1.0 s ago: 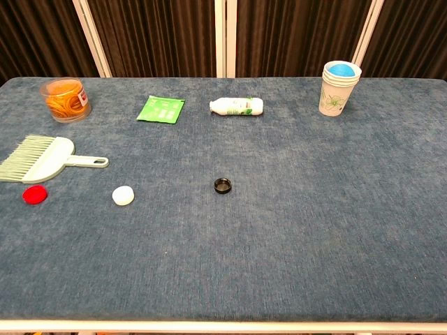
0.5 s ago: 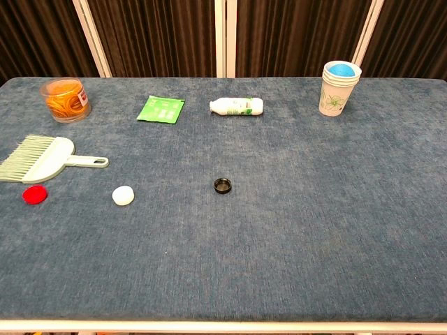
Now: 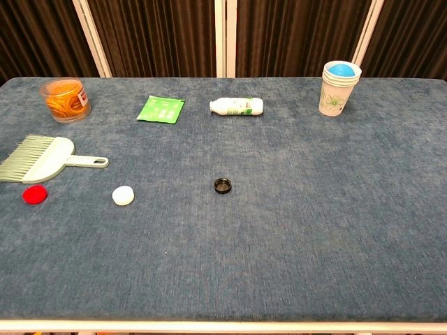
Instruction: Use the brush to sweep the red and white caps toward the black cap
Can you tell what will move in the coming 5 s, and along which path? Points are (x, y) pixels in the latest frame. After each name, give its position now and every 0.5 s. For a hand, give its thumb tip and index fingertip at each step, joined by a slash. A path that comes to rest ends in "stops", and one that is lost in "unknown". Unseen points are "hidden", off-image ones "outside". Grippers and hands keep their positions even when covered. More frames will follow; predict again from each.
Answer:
pale green hand brush: (43, 160) (43, 160) (43, 160) (43, 160) (43, 160) (43, 161) (40, 154) (25, 134) (15, 147) (43, 172) (104, 165)
five-fingered robot hand: outside (13, 117)/(15, 88) (52, 147)/(70, 116) (68, 172)/(87, 147) (75, 170)/(91, 153) (78, 170)/(90, 155) (75, 153)/(81, 137) (54, 121)/(56, 102) (38, 129)/(34, 116) (68, 152)/(62, 139) (128, 144)/(122, 131)

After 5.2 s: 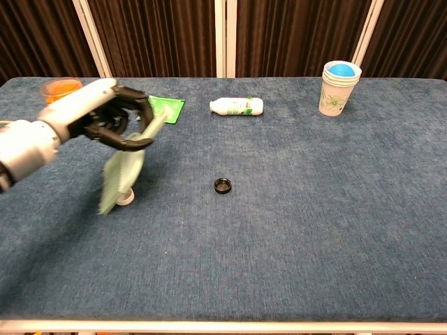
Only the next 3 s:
pale green hand brush: (129, 163) (179, 155) (204, 147) (176, 130) (94, 134) (65, 165) (66, 165)
white bottle cap: (124, 195) (172, 194) (193, 192) (201, 193) stops
five-fingered robot hand: (152, 141)/(146, 128) (204, 130)/(196, 120) (229, 120)/(223, 108) (202, 105)/(196, 92) (117, 116)/(122, 96) (79, 148)/(99, 121) outside

